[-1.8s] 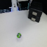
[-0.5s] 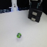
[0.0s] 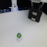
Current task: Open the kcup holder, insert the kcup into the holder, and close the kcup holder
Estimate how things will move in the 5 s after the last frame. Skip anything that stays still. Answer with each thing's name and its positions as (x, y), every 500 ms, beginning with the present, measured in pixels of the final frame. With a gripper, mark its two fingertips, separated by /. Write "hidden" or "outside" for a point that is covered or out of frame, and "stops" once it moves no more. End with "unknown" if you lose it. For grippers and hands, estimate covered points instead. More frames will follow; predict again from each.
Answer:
black k-cup holder drawer with silver handle: (35, 12) (35, 12) (35, 12) (35, 12) (35, 12) (35, 12) (35, 13) (35, 13) (35, 13) (35, 13) (35, 14)
robot gripper with teal fingertips: (33, 9)/(39, 10) (33, 10)/(40, 12) (32, 13)/(38, 14) (32, 14)/(37, 16) (32, 14)/(37, 15) (33, 14)/(37, 15) (33, 14)/(37, 15) (33, 14)/(37, 15) (33, 14)/(37, 15) (32, 15)/(37, 16) (32, 17)/(36, 18)

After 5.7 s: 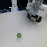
black k-cup holder drawer with silver handle: (35, 15) (34, 16) (34, 17) stops
robot gripper with teal fingertips: (31, 19)/(36, 21) (30, 21)/(36, 23) (29, 22)/(35, 25) (27, 24)/(33, 27) (24, 25)/(30, 31) (20, 27)/(26, 34) (19, 32)/(23, 39) (18, 34)/(21, 42) (18, 35)/(20, 42) (17, 35)/(19, 41) (17, 34)/(18, 40)

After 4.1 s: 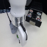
white k-cup with green lid: (19, 37) hidden hidden (20, 36) (20, 36) (20, 36) (21, 36) stops
robot gripper with teal fingertips: (18, 35)/(20, 42) (17, 34)/(19, 41) (17, 34)/(18, 40) (18, 34)/(19, 37) (18, 34)/(19, 38) (18, 34)/(19, 38) (18, 32)/(21, 39) (20, 32)/(23, 39) (21, 31)/(24, 38) (20, 32)/(23, 39) (20, 33)/(22, 39)

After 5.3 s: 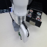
white k-cup with green lid: (21, 35) (21, 33) (24, 27) (29, 21) (33, 15) (35, 11) (36, 11) (35, 12) (35, 13) (35, 14) (34, 15)
robot gripper with teal fingertips: (20, 33)/(21, 39) (20, 30)/(22, 36) (22, 25)/(26, 29) (26, 18)/(31, 22) (30, 13)/(35, 16) (33, 10)/(38, 12) (34, 9)/(38, 11) (33, 11)/(38, 12) (33, 12)/(37, 13) (33, 14)/(37, 15) (32, 14)/(38, 15)

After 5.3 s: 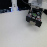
black k-cup holder drawer with silver handle: (34, 17) (34, 17) (34, 17) (34, 17) (34, 17) (34, 16) (35, 16) (35, 15) (35, 14) (35, 13) (35, 12)
robot gripper with teal fingertips: (32, 13)/(40, 15) (32, 14)/(40, 16) (30, 18)/(39, 21) (29, 22)/(37, 25) (30, 22)/(38, 25) (31, 22)/(38, 24) (33, 22)/(40, 22) (35, 19)/(42, 19) (37, 17)/(43, 16) (39, 16)/(44, 14) (40, 14)/(44, 13)

